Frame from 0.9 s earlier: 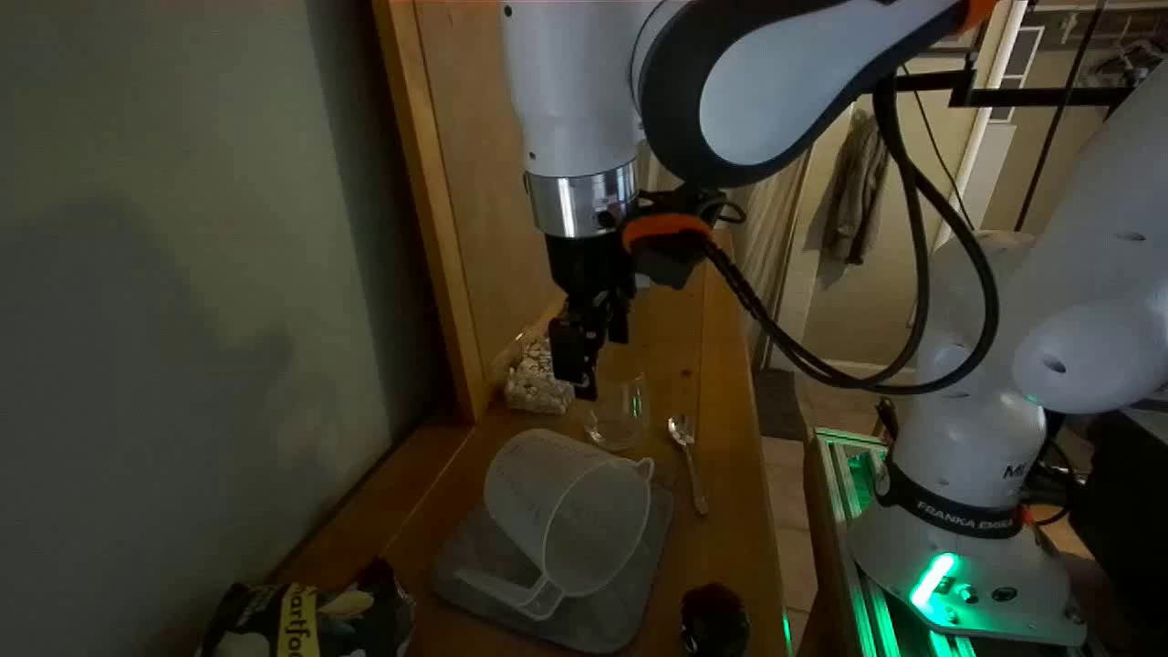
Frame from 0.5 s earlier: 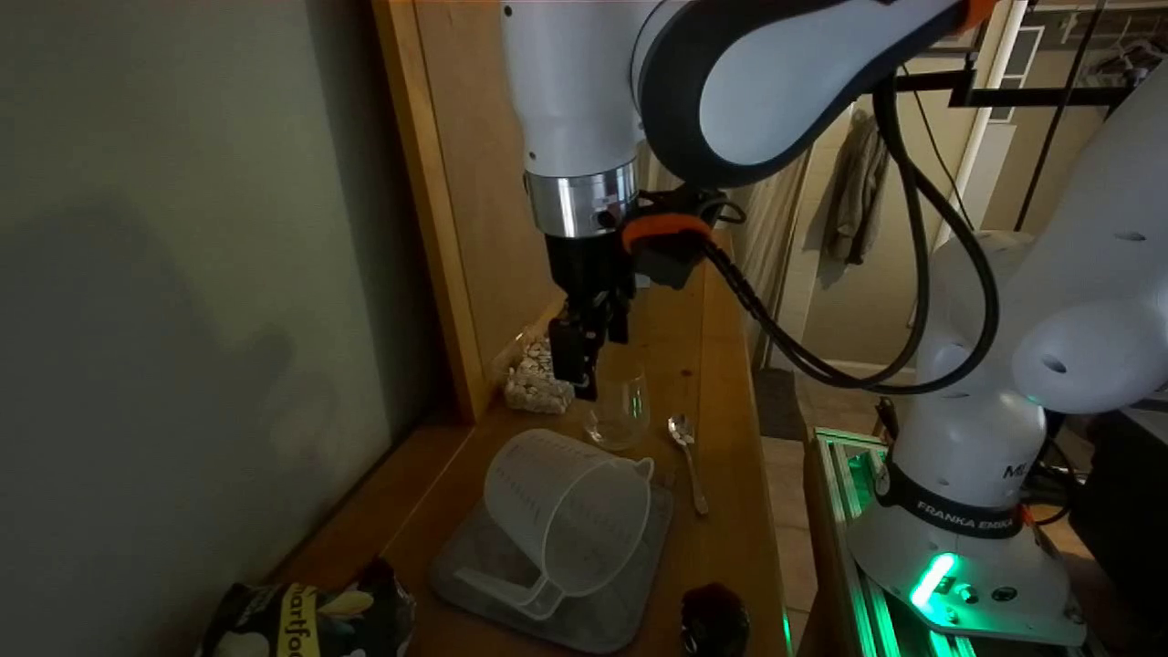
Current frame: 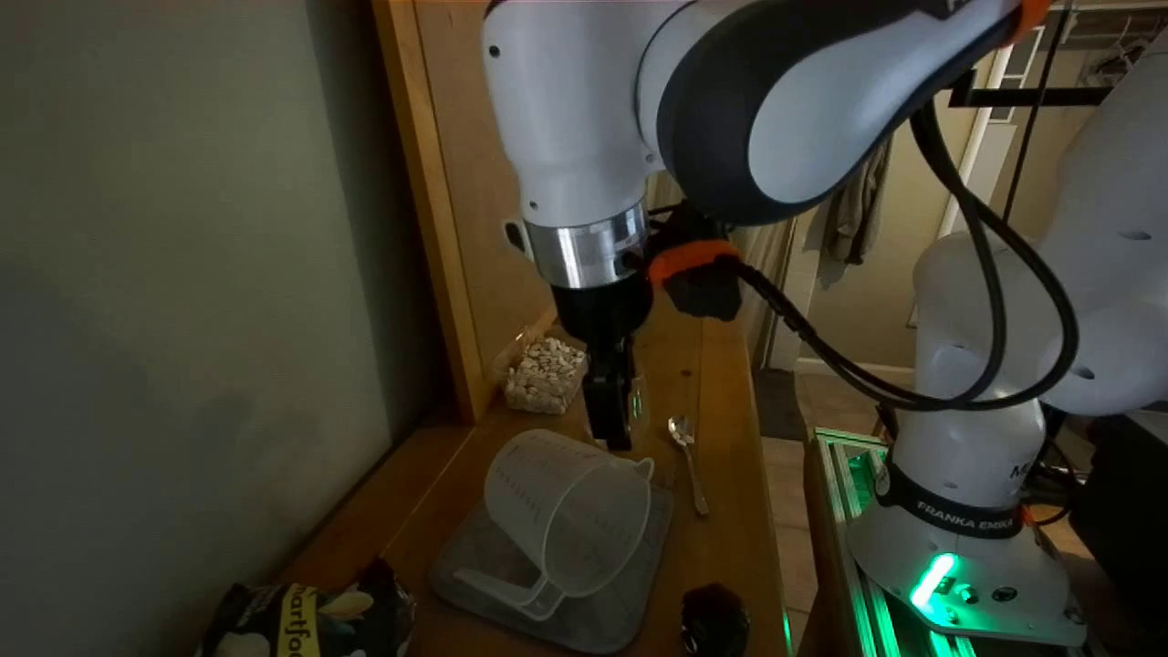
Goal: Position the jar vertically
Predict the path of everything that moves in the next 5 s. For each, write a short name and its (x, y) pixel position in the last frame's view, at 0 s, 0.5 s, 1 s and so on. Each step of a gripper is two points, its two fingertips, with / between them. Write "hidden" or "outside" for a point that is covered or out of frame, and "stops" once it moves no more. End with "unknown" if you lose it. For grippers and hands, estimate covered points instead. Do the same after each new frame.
translucent plastic measuring jug: (562, 516) (564, 518) (564, 517) (564, 516) (564, 516) (564, 516) (560, 509) (553, 489) (527, 446) (527, 442) (550, 456)
gripper: (624, 375)/(618, 440) (605, 378)/(625, 453) (593, 368)/(612, 442) (591, 372)/(614, 448) (594, 390)/(623, 467) (576, 397)/(605, 475) (572, 421)/(589, 467) (548, 416)/(550, 421) (530, 370)/(530, 373) (550, 382)/(549, 385) (584, 411)/(583, 412)

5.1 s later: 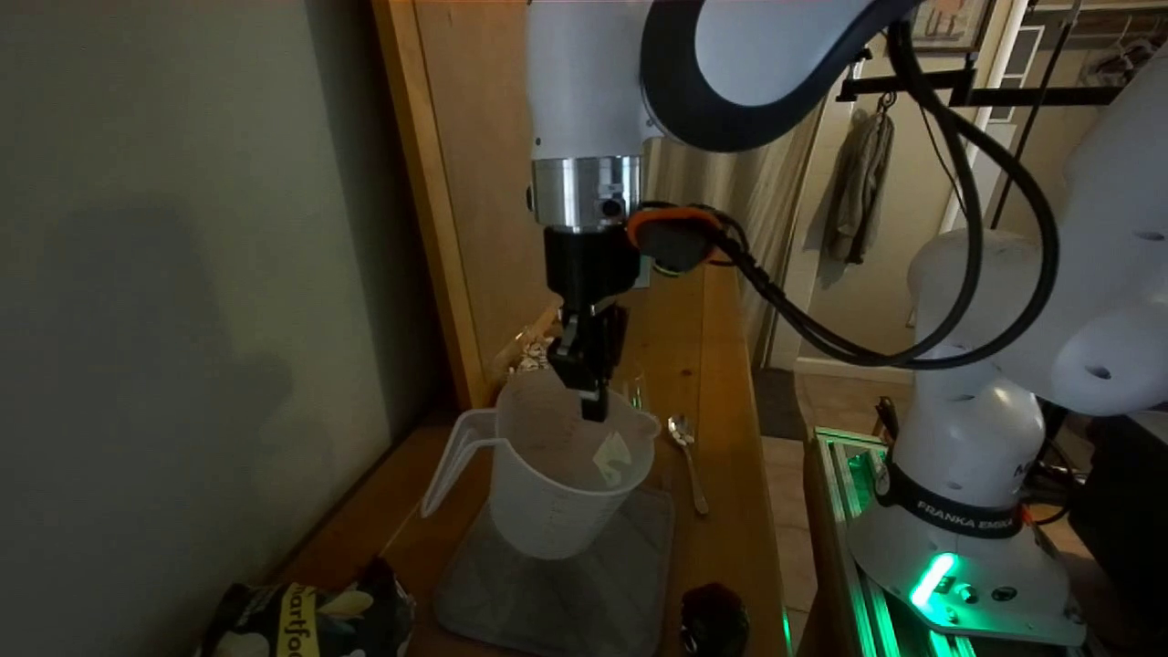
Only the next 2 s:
translucent plastic measuring jug: (557, 460) (582, 476) (577, 491) stops
gripper: (596, 414)/(594, 415) (624, 428)/(623, 430) (618, 441)/(616, 443) (618, 422)/(589, 444) (625, 396)/(567, 438)

